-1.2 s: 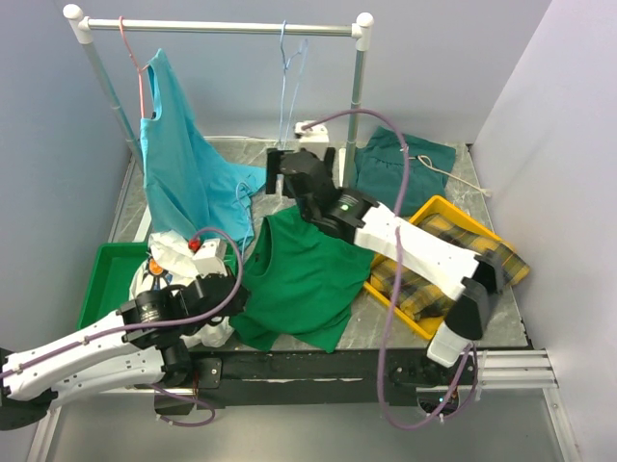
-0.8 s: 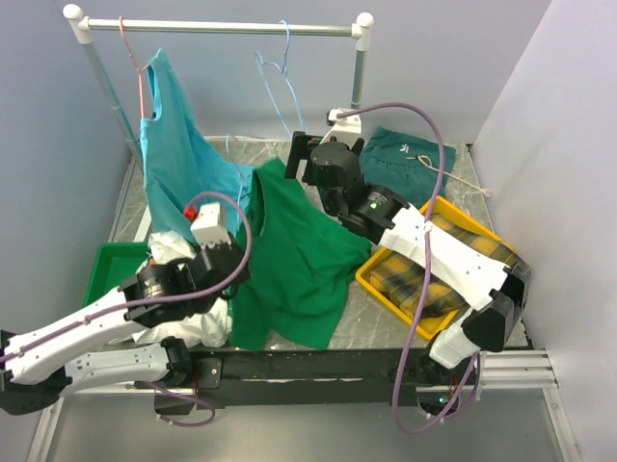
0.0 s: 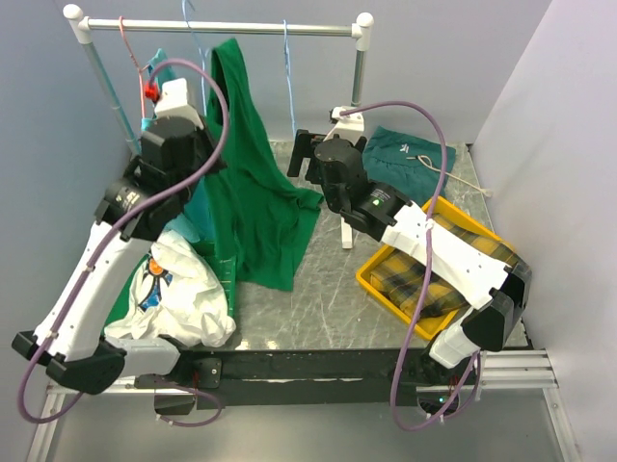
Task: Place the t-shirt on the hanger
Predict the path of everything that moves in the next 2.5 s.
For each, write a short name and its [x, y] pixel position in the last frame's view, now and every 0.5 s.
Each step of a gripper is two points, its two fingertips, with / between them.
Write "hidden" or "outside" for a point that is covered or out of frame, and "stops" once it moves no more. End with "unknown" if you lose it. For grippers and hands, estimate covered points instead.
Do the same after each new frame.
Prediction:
green t-shirt: [255, 180] [251, 168] [248, 170] [246, 175] [243, 175] [240, 174]
light blue hanger with green shirt: [207, 91] [209, 83] [203, 90] [202, 100] stops
empty light blue wire hanger: [289, 87] [287, 88] [287, 86] [285, 90] [288, 96] [291, 100]
robot's left gripper: [218, 144]/[218, 144] [221, 123]/[221, 123] [213, 137]/[213, 137] [192, 133]/[225, 128] [243, 151]/[277, 157] [276, 251]/[306, 257]
robot's right gripper: [295, 152]/[333, 156] [296, 154]/[333, 157] [297, 157]/[334, 160] [294, 161]/[331, 162] [316, 170]/[352, 170] [342, 222]/[374, 222]

